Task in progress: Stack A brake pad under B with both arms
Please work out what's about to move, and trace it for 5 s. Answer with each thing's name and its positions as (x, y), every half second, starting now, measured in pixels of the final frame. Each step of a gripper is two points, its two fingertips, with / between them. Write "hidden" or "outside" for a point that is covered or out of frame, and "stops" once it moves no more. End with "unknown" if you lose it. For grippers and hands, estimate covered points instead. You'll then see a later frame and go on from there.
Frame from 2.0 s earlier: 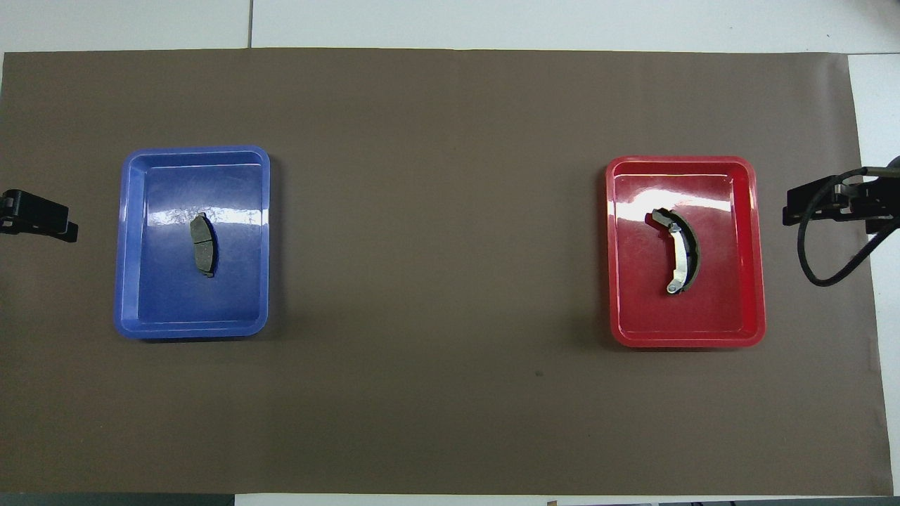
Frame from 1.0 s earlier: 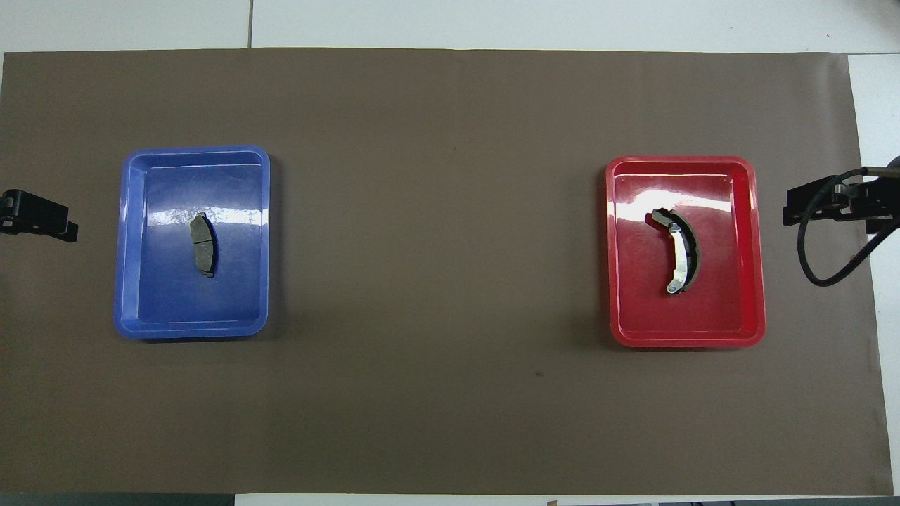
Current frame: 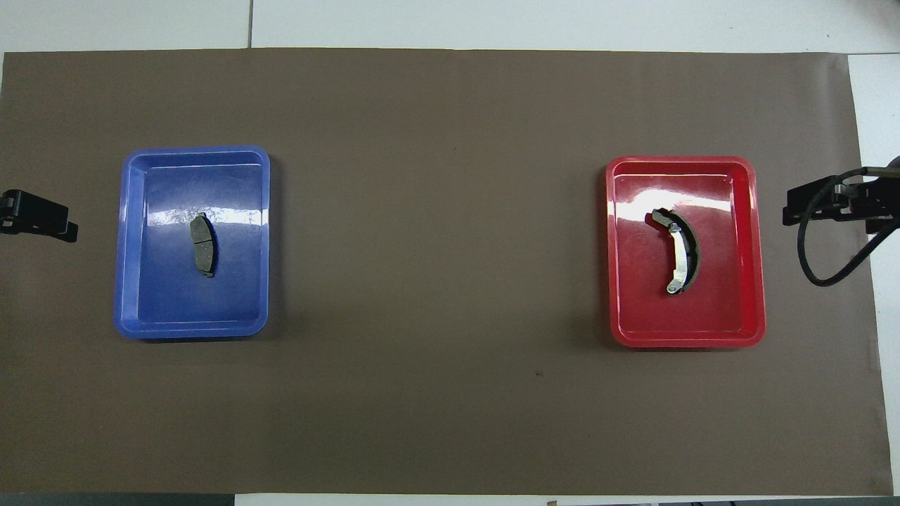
small dark gray brake pad: (202, 245) (202, 245) (202, 245) (202, 245) (202, 245) (202, 245) (202, 245) (202, 245) (202, 235) (253, 220) (364, 230)
robot's left gripper: (61, 231)/outside (61, 231)/outside (61, 231)/outside (61, 231)/outside (61, 231)/outside (96, 213)/(27, 216) (191, 224)/(137, 226) (217, 244)/(170, 246) (206, 245)/(186, 246) (242, 207)/(220, 206) (375, 232)/(353, 231)
robot's right gripper: (867, 224)/(789, 217) (867, 224)/(789, 217) (867, 224)/(789, 217) (868, 225)/(789, 217) (868, 225)/(789, 217) (868, 225)/(789, 217) (868, 223)/(790, 216) (866, 222)/(787, 214) (809, 222)/(742, 216) (729, 232)/(677, 238) (710, 248)/(664, 255)

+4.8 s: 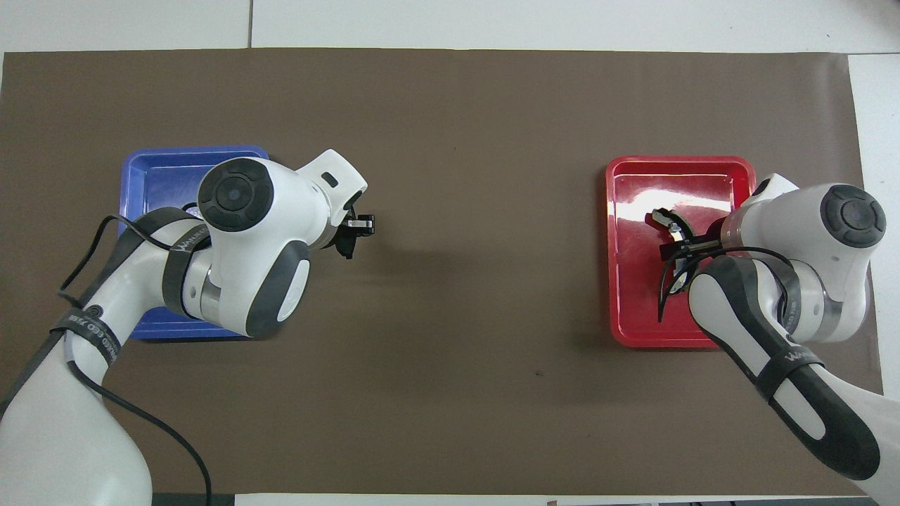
small dark gray brake pad: (345, 226) (405, 237) (426, 240) stops
curved black and silver brake shoe: (678, 250) (678, 250) (679, 240) (615, 219) (506, 219) (450, 234) (434, 235) stops
robot's left gripper: (350, 225)/(328, 226) (418, 240)/(398, 240) (444, 239)/(402, 241) (326, 204)/(271, 214) (151, 200)/(89, 201) (60, 211)/outside (44, 226)/outside stops
robot's right gripper: (713, 246)/(665, 253) (701, 248)/(666, 253) (697, 241)/(675, 244) (642, 215)/(618, 216) (506, 211)/(483, 213) (467, 231)/(445, 235) (451, 228)/(429, 230) (450, 230)/(428, 232) (450, 231)/(428, 233) (451, 231)/(424, 233) (479, 212)/(429, 214)

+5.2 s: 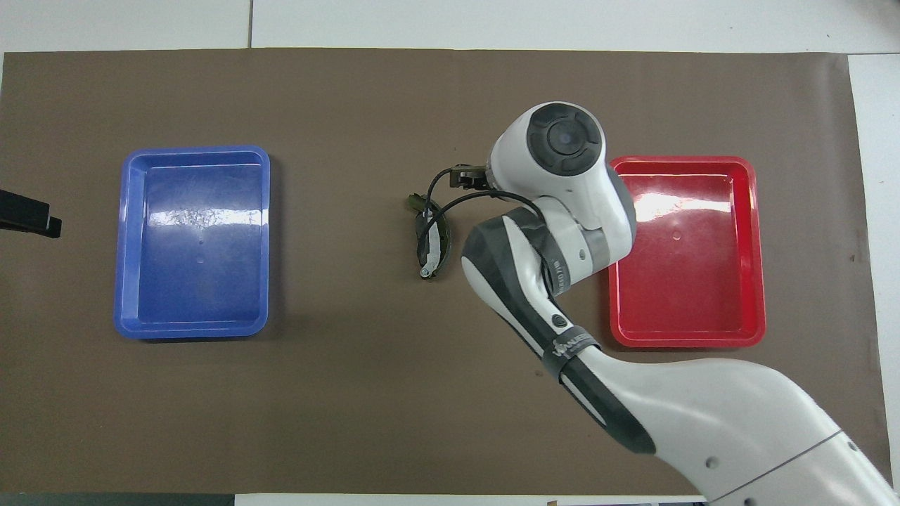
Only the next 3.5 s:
robot's right gripper: (522, 185)/(470, 183) (693, 164)/(635, 147) (843, 201)/(772, 190) (867, 219)/(788, 213) (869, 220)/(788, 215) (877, 224)/(794, 222) (873, 217)/(791, 214) (873, 217)/(791, 214)

